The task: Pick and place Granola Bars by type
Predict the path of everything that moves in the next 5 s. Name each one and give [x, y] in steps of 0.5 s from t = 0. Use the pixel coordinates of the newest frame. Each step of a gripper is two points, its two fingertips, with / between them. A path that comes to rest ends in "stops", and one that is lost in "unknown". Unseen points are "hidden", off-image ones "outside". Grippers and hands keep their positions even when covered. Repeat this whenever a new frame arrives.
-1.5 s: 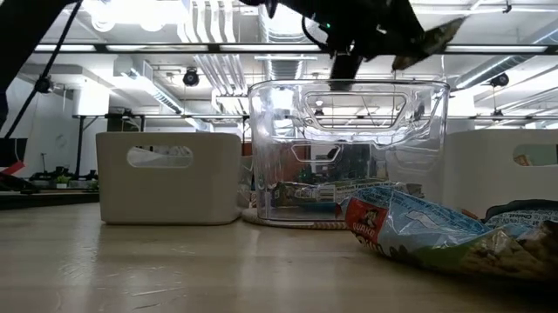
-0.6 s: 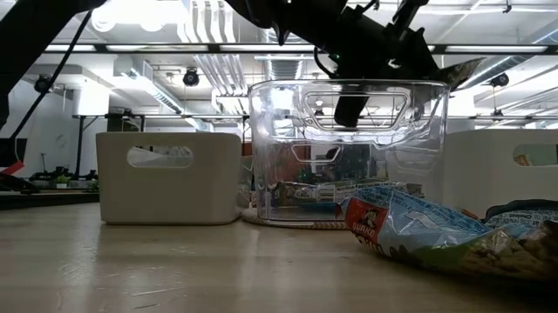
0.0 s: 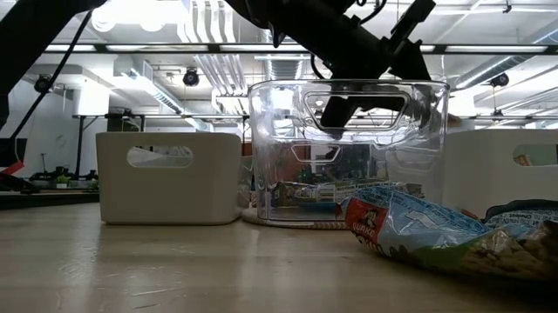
robot's left gripper: [426, 110]/[435, 97] [430, 107]/[439, 94] outside outside outside outside outside outside outside outside outside

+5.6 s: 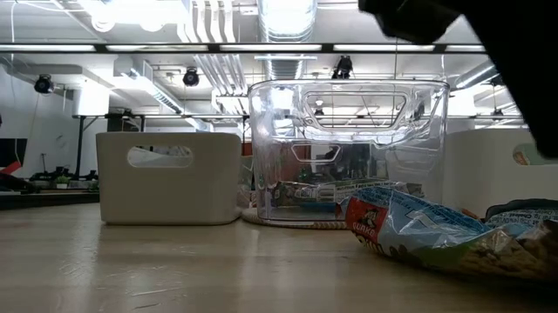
blue and green granola bar: [528, 222] [532, 221] [536, 221] [537, 204] [534, 163] [466, 9] [376, 4] [297, 1] [266, 3] [233, 44] [206, 78]
robot's right gripper: outside outside outside outside outside [479, 26]/[484, 34] outside outside outside [212, 31]/[214, 35] [191, 77]/[192, 81]

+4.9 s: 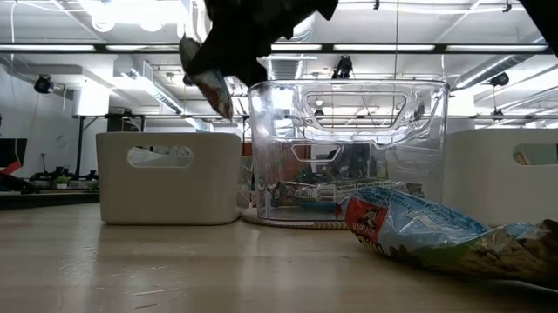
robot's left gripper: outside outside outside outside outside outside outside outside outside outside [254, 0]/outside
robot's right gripper: [191, 71]/[193, 75] [190, 78]/[192, 82] [191, 78]/[192, 82] [189, 74]/[194, 87] [192, 75]/[198, 92] [191, 75]/[198, 92] [191, 8]/[191, 9] outside outside outside outside

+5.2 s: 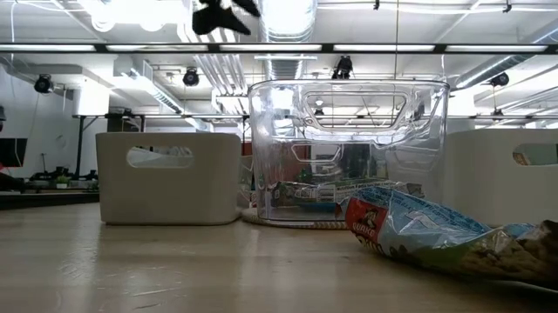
blue granola bar with red end: [262, 185] [262, 185] [262, 185] [262, 185] [262, 185] [262, 185] [262, 185] [262, 185] [262, 183] [264, 171] [265, 159]
robot's left gripper: [250, 32]/[258, 17] [248, 82]/[260, 71] [247, 123]/[262, 116] [249, 152]/[267, 147] [252, 168]/[271, 165] [246, 183]/[266, 181] [248, 195]/[267, 193] [250, 204]/[270, 201] [258, 203]/[267, 202] [259, 203]/[266, 203] [259, 191]/[263, 190]

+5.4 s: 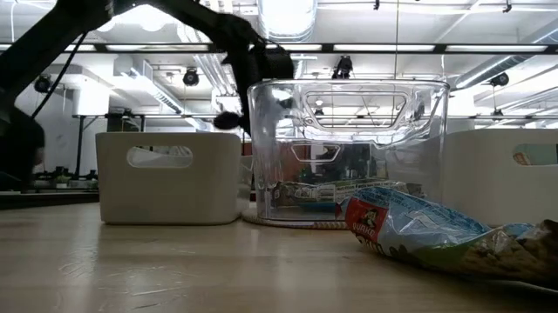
blue granola bar with red end: [267, 150] [264, 101] [254, 77] [243, 54] [231, 17] [205, 0] [204, 11] [206, 33] [202, 61] [197, 93] [193, 122]
robot's left gripper: [266, 151]/[269, 150] [264, 96]/[267, 95] [257, 85]/[259, 83] [255, 65]/[257, 62] [246, 22]/[247, 18] outside [220, 10]/[219, 6] [224, 34]/[223, 30] [217, 60]/[216, 57] [218, 92]/[217, 89] [214, 124]/[213, 122]
robot's right gripper: outside outside outside outside outside outside [359, 11]/[359, 11] [356, 16]/[356, 16] stops

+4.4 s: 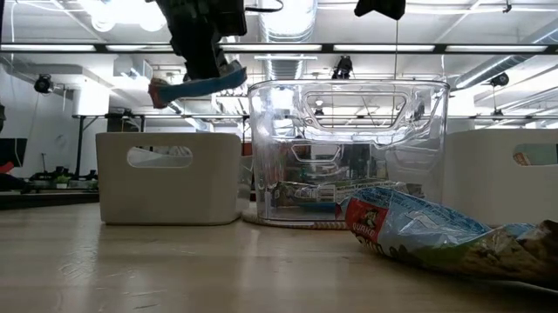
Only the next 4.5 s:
blue granola bar with red end: [198, 87] [192, 116] [197, 142] [197, 148] [200, 156] hidden hidden hidden hidden hidden
robot's left gripper: [218, 88]/[217, 85] [212, 118]/[210, 116] [217, 140]/[216, 138] [217, 146]/[215, 144] [215, 146]/[213, 144] [217, 148]/[212, 141] [204, 146]/[203, 144] [211, 131]/[210, 129] [224, 143]/[216, 136] [233, 143]/[226, 136]

